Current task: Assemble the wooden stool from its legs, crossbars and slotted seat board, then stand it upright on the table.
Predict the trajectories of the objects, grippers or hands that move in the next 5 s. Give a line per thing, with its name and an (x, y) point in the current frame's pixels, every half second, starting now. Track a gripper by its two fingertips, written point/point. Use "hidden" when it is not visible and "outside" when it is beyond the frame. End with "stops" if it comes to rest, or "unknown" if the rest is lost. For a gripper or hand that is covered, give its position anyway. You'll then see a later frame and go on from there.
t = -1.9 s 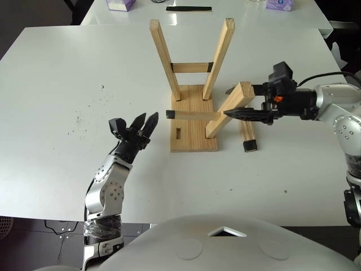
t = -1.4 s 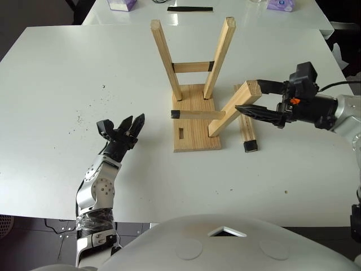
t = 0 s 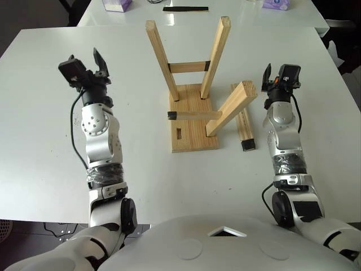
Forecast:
left gripper: (72, 55)/(94, 47) (71, 44)/(93, 36) (77, 58)/(98, 50) (84, 70)/(105, 63) (89, 69)/(110, 63) (89, 68)/(109, 61) (60, 73)/(80, 63) (59, 68)/(80, 59) (85, 64)/(106, 57) (84, 73)/(105, 66) (81, 79)/(102, 72)
right gripper: (270, 63)/(293, 66) (262, 34)/(288, 36) (252, 72)/(276, 70) (247, 102)/(269, 98) (252, 79)/(275, 77) (249, 55)/(273, 55) (235, 41)/(259, 42) (257, 49)/(282, 50) (247, 69)/(271, 69) (242, 110)/(263, 105) (242, 122)/(261, 114)

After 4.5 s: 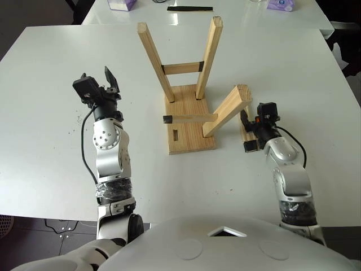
wooden leg with black-taped tip: (245, 118) (245, 118) (245, 118) (246, 118) (246, 118) (251, 117) (254, 116) (258, 116) (261, 109) (265, 94) (269, 78)
left gripper: (84, 73)/(105, 66) (81, 79)/(102, 72) (77, 85)/(99, 77) (80, 88)/(100, 79) (78, 91)/(99, 82) (79, 94)/(100, 85) (78, 94)/(99, 85) (77, 93)/(99, 85) (76, 91)/(96, 82) (73, 87)/(92, 77) (70, 82)/(87, 71)
right gripper: (242, 110)/(263, 105) (242, 122)/(261, 114) (242, 133)/(259, 123) (256, 125)/(274, 116) (252, 128)/(270, 117) (259, 130)/(276, 123) (256, 130)/(273, 124) (252, 130)/(270, 125) (252, 125)/(269, 120) (257, 111)/(271, 108) (263, 98)/(273, 95)

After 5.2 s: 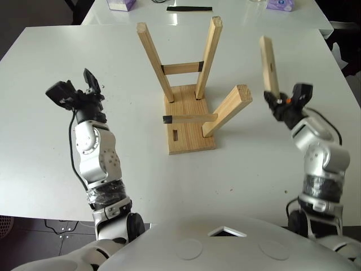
wooden leg with black-taped tip: (270, 72) (254, 1) (226, 5) (197, 21) (189, 25) (157, 25) (113, 67) (135, 101) (147, 116) (150, 116) (153, 112)
left gripper: (69, 80)/(85, 68) outside outside (138, 0)/(158, 0) (136, 0)/(158, 0) (107, 0)/(127, 0) (111, 46)/(123, 56) (147, 82)/(156, 96) (161, 100)/(168, 117) (166, 102)/(172, 119) (170, 100)/(175, 116)
right gripper: (265, 92)/(274, 90) (261, 0)/(271, 0) (239, 33)/(252, 15) (235, 69)/(244, 47) (228, 72)/(237, 53) (236, 52)/(240, 36) (243, 31)/(249, 17) (233, 36)/(241, 21) (231, 41)/(239, 27) (225, 30)/(235, 17) (217, 14)/(230, 3)

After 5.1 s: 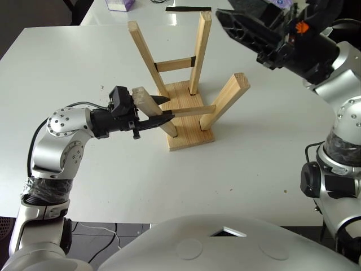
partly assembled wooden stool: (190, 88) (189, 91) (190, 92) (192, 90) (194, 88) (198, 86) (196, 85) stops
wooden leg with black-taped tip: (154, 111) (158, 113) (161, 115) (164, 112) (166, 110) (162, 105) (161, 103) (159, 99) (160, 99) (160, 98) (160, 96)
left gripper: (170, 99)/(175, 116) (173, 100)/(179, 117) (176, 101)/(182, 117) (179, 100)/(184, 116) (182, 99)/(186, 115) (180, 97)/(181, 113) (178, 93)/(180, 110) (151, 96)/(162, 117) (139, 90)/(147, 94) (143, 90)/(149, 92) (148, 89)/(151, 91)
right gripper: (216, 11)/(228, 0) (180, 85)/(182, 81) (180, 111)/(182, 109) (185, 84)/(186, 81) (189, 52)/(191, 48) (267, 55)/(269, 53) (228, 81)/(230, 78) (240, 81)/(244, 78) (248, 92)/(250, 91) (242, 91)/(246, 90) (237, 90)/(241, 89)

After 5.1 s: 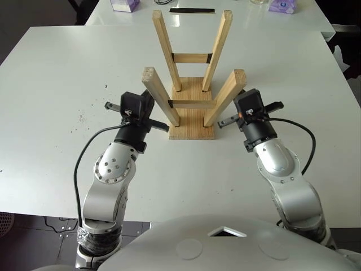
partly assembled wooden stool: (196, 82) (197, 82) (197, 82) (198, 83) (201, 83) (203, 84) (212, 96) (213, 99) (215, 98) (216, 104) (216, 111)
wooden leg with black-taped tip: (160, 96) (162, 98) (162, 98) (160, 96) (159, 94) (158, 91) (156, 86) (155, 85) (157, 83) (157, 98) (155, 117)
left gripper: (148, 89)/(152, 90) (148, 37)/(153, 37) (159, 18)/(163, 19) (161, 49)/(164, 51) (165, 81)/(168, 82) (169, 112)/(171, 114) (156, 110)/(157, 112) (152, 143)/(153, 144) (171, 148)/(172, 150) (170, 148)/(171, 150) (163, 148)/(164, 150)
right gripper: (236, 90)/(240, 89) (246, 31)/(251, 30) (227, 24)/(231, 22) (221, 54)/(223, 52) (215, 78)/(216, 75) (209, 101)/(210, 99) (198, 119)/(198, 117) (239, 119)/(240, 117) (245, 114)/(246, 112) (243, 124)/(244, 122) (243, 138)/(243, 136)

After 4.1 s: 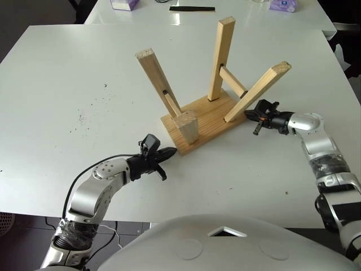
partly assembled wooden stool: (216, 98) (216, 105) (216, 112) (218, 121) (215, 119) (209, 113) (209, 112) (209, 112) (209, 112) (208, 107) (207, 100)
wooden leg with black-taped tip: (158, 83) (156, 102) (155, 121) (156, 134) (164, 107) (168, 86) (168, 85) (168, 85) (168, 85) (167, 78) (165, 70)
left gripper: (175, 147)/(177, 150) (168, 148)/(170, 150) (162, 148)/(163, 150) (158, 152)/(159, 155) (154, 145)/(155, 147) (150, 137)/(151, 139) (153, 135)/(154, 141) (158, 134)/(160, 146) (163, 133)/(166, 151) (164, 131)/(168, 147) (164, 128)/(168, 140)
right gripper: (244, 113)/(244, 111) (243, 127)/(244, 125) (242, 141)/(243, 139) (246, 154)/(246, 152) (257, 147)/(257, 145) (260, 137)/(261, 135) (254, 139)/(256, 134) (246, 146)/(250, 135) (238, 152)/(245, 135) (240, 144)/(246, 129) (244, 134)/(248, 121)

